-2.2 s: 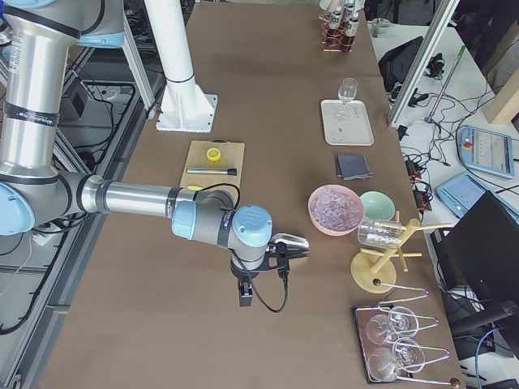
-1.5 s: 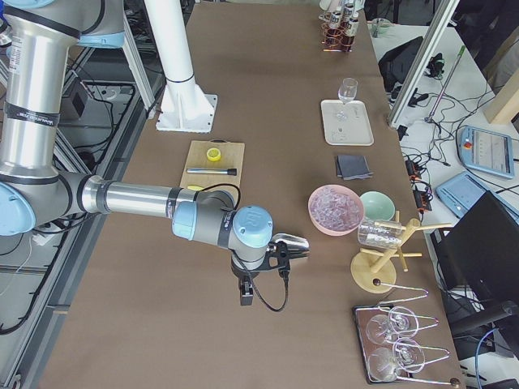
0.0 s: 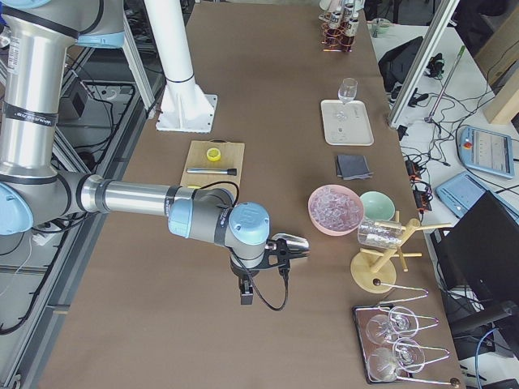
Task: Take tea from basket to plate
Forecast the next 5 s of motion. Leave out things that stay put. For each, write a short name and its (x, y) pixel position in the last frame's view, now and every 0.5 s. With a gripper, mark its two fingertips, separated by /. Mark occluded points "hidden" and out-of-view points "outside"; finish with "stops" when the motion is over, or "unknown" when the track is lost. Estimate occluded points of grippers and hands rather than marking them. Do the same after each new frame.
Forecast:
copper wire basket: (339, 32) (339, 32) (339, 32) (339, 32) (339, 32) (339, 32) (338, 28) (337, 23) (335, 23) (332, 27) (329, 31)
second tea bottle with white cap: (333, 28) (333, 28) (333, 28) (333, 28) (333, 28) (333, 28) (332, 25) (330, 20) (327, 20) (324, 23) (321, 26)
third tea bottle with white cap: (346, 22) (346, 22) (346, 22) (346, 22) (346, 22) (346, 22) (346, 19) (345, 15) (342, 15) (339, 17) (336, 19)

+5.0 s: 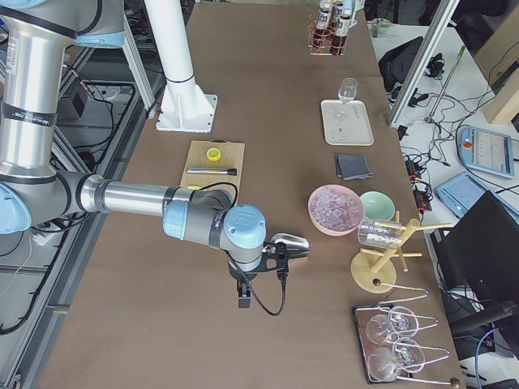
tea bottle with white cap: (341, 33) (323, 43) (311, 56) (301, 71) (292, 86) (287, 94) (283, 98) (279, 103) stops
copper wire basket: (328, 31) (311, 40) (299, 53) (290, 66) (281, 80) (276, 87) (272, 92) (269, 96) stops
second tea bottle with white cap: (321, 26) (304, 34) (291, 46) (282, 60) (272, 75) (267, 82) (264, 85) (261, 89) stops
third tea bottle with white cap: (336, 19) (320, 27) (308, 38) (300, 51) (292, 64) (288, 71) (285, 75) (282, 79) stops
left gripper: (244, 307)/(245, 293) (244, 308)/(244, 294) (242, 310)/(243, 296) (240, 312)/(241, 299) (238, 315)/(239, 301) (237, 316)/(238, 302) (237, 317)/(237, 303) (236, 317)/(237, 303) (253, 297)/(254, 284) (271, 276)/(272, 263) (299, 215)/(299, 204)
right gripper: outside outside outside outside (279, 34)/(284, 34) (278, 37)/(283, 37) (274, 43)/(279, 43) (271, 48)/(276, 48) stops

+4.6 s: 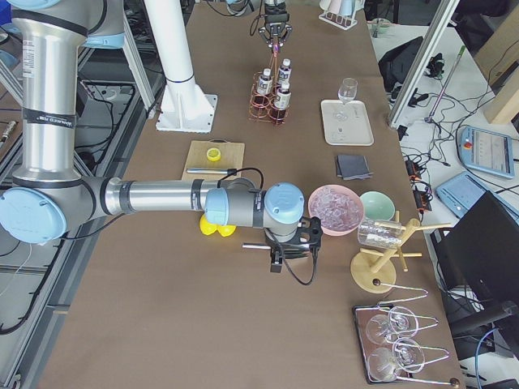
tea bottle with white cap: (281, 104) (281, 104) (282, 103) (283, 102) (284, 102) (283, 103) (283, 103) (283, 104) (284, 100) (288, 90) (292, 81)
left gripper: (275, 271)/(276, 259) (306, 199)/(306, 188) (301, 158)/(299, 148) (292, 120)/(289, 110) (287, 96)/(283, 87) (285, 89)/(281, 80) (286, 87)/(282, 80) (286, 86)/(283, 81) (288, 82)/(285, 77) (292, 72)/(289, 68) (296, 63)/(293, 58)

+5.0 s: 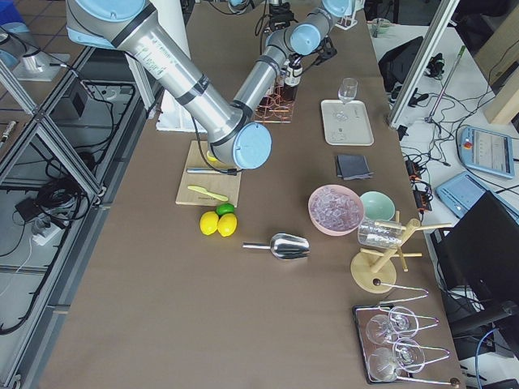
tea bottle with white cap: (292, 80) (313, 91) (334, 101) (344, 108) (346, 111) (348, 115) stops
copper wire basket: (273, 96) (279, 92) (284, 88) (295, 72) (312, 47) (328, 22) (337, 19) (345, 21) (348, 27) (349, 33) (350, 40)
second tea bottle with white cap: (265, 90) (270, 86) (274, 83) (286, 68) (304, 46) (322, 23) (331, 20) (338, 20) (341, 24) (343, 29) (344, 35)
third tea bottle with white cap: hidden hidden (295, 72) (304, 59) (321, 36) (338, 13) (346, 11) (352, 12) (355, 17) (357, 22) (358, 28)
left gripper: (296, 62)/(294, 58) (316, 72)/(314, 67) (336, 82)/(335, 77) (346, 90)/(344, 85) (348, 95)/(346, 90) (349, 100)/(347, 95) (347, 100)/(345, 93) (345, 98)/(342, 90) (332, 117)/(331, 108) (315, 145)/(314, 136) (298, 173)/(298, 163)
right gripper: (277, 48)/(282, 48) (281, 43)/(286, 43) (284, 37)/(289, 37) outside outside outside outside outside outside outside outside

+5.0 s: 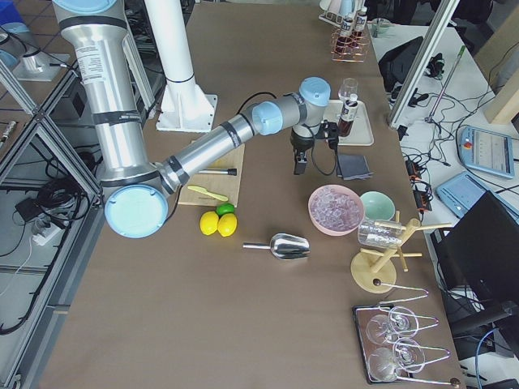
left gripper: (298, 174)/(298, 165) (276, 217)/(276, 205) (255, 259)/(255, 246) (234, 301)/(234, 287) stops

